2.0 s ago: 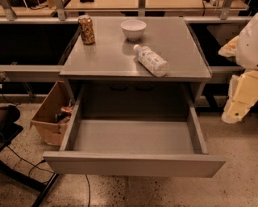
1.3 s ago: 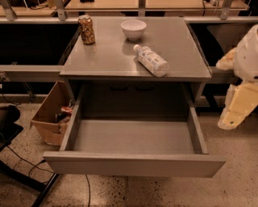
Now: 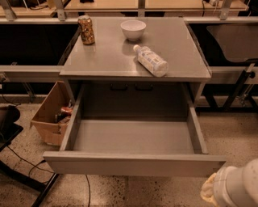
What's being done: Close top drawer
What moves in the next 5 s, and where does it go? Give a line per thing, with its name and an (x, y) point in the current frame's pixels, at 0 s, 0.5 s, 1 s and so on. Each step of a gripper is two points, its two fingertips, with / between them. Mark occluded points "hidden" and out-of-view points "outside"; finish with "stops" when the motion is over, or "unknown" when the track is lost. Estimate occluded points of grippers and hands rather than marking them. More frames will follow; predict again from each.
gray top drawer: (134, 130) (134, 130) (134, 130) (134, 130) (134, 129) (134, 124) (134, 119) (134, 114) (135, 109) (135, 104) (134, 100)
white robot gripper with yellow fingers: (203, 188)/(202, 194) (197, 202)/(195, 205) (193, 204)/(191, 205) (190, 194)/(188, 200) (189, 177)/(188, 184) (186, 167)/(185, 174) (182, 158)/(181, 165) (182, 155)/(181, 161) (180, 145)/(180, 151) (178, 136)/(178, 142) (178, 129)/(177, 135)

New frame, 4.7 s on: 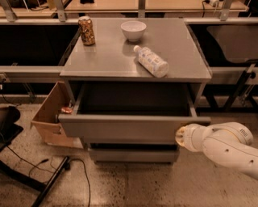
gray top drawer: (134, 102) (134, 98) (134, 93) (134, 91) (134, 89) (134, 88) (134, 87) stops
white robot gripper with yellow fingers: (177, 133)/(177, 139) (178, 128)/(177, 133) (177, 123)/(177, 128) (178, 118)/(177, 124) (178, 116)/(177, 121) (178, 114)/(177, 119) (178, 112)/(177, 117) (177, 108)/(179, 129) (177, 106)/(182, 137) (177, 105)/(179, 129) (190, 105)/(191, 122)

